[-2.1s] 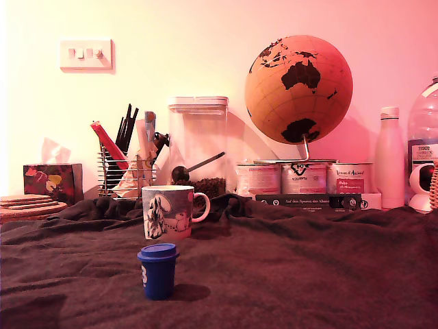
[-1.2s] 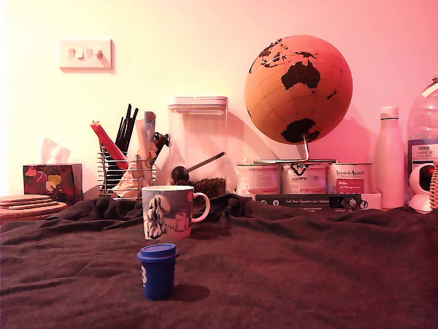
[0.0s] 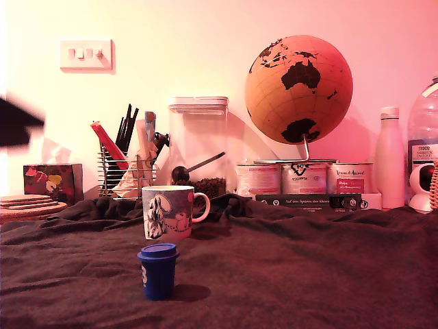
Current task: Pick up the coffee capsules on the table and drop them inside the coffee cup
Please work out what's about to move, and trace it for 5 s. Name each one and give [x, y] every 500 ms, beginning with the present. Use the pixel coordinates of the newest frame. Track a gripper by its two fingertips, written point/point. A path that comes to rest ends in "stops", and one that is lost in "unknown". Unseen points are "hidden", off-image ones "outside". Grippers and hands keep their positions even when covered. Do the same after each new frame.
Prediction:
blue coffee capsule: [158, 271] [158, 271] [158, 271] [158, 271] [158, 271] [158, 271] [157, 271] [155, 270] [143, 231] [126, 165] [88, 144]
gripper: [24, 146]/[39, 127] [48, 162]/[62, 150] [79, 201]/[97, 197] [90, 230]/[111, 233] [106, 244]/[128, 251] [149, 269]/[173, 276] [160, 281]/[183, 287] [163, 285]/[176, 288] [168, 256]/[179, 258] [153, 174]/[164, 173] [92, 160]/[104, 158]

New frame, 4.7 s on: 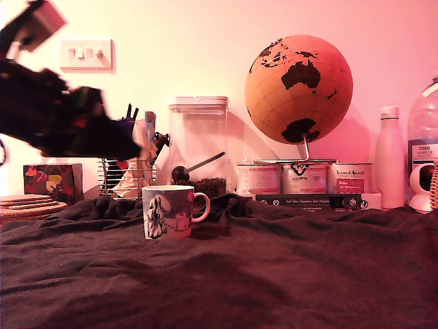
blue coffee capsule: [118, 138] [67, 147] [64, 145] [85, 134] [120, 138] [152, 148] [161, 165] hidden hidden hidden hidden
gripper: [130, 154]/[142, 152] [77, 160]/[89, 159] [73, 157]/[86, 156] [91, 142]/[103, 140] [127, 146]/[137, 144] [161, 159]/[171, 156] [167, 183]/[177, 180] [163, 189]/[174, 186] [156, 190]/[185, 182] [165, 188]/[180, 184] [162, 138]/[162, 138]

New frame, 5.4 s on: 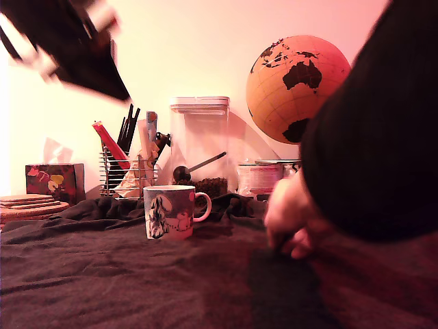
gripper: [129, 102]/[129, 102] [58, 63]/[58, 63] [62, 44]/[62, 44] [75, 28]/[75, 28] [98, 69]/[101, 66] [145, 73]/[149, 70] [138, 115]/[141, 113] [150, 162]/[160, 157] [169, 212]/[195, 211] [197, 222]/[226, 222] [224, 231]/[256, 233]

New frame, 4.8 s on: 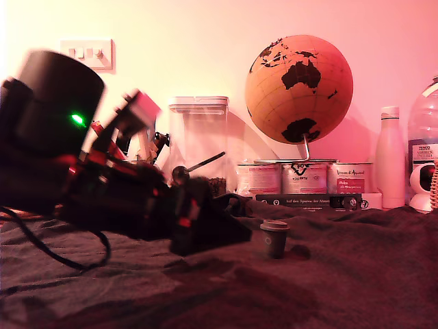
dark grey coffee capsule: [275, 239] [275, 239] [275, 239] [275, 239] [275, 239] [275, 239] [274, 239] [272, 241] [261, 181] [214, 127] [155, 134]
gripper: [219, 230]/[251, 233] [237, 229]/[269, 231] [251, 226]/[283, 227] [260, 238]/[292, 240] [273, 236]/[306, 235] [275, 252]/[308, 251] [277, 252]/[297, 252] [282, 253]/[294, 253] [277, 180]/[287, 178] [216, 136]/[225, 134] [154, 149]/[163, 147]

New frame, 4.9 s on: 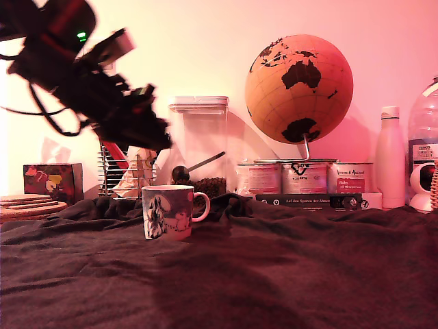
dark grey coffee capsule: [157, 133] [147, 137] [146, 137] [154, 149] [161, 161] [164, 171] hidden hidden hidden hidden hidden
gripper: [163, 148]/[172, 145] [149, 151]/[159, 148] [148, 151]/[158, 148] [153, 159]/[162, 156] [165, 173]/[175, 171] [167, 188]/[177, 185] [164, 190]/[178, 187] [163, 191]/[177, 188] [172, 186]/[172, 186] [180, 170]/[181, 170] [173, 102]/[173, 102]

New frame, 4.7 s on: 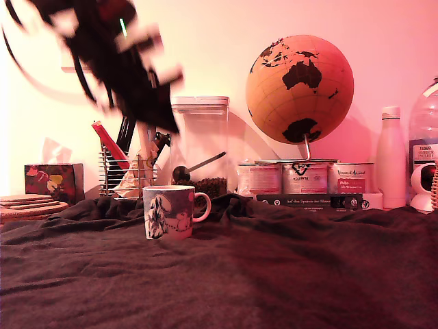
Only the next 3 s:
gripper: [179, 132]/[179, 132] [153, 116]/[153, 116] [86, 122]/[87, 122] [40, 146]/[40, 146] [6, 149]/[6, 149] outside outside

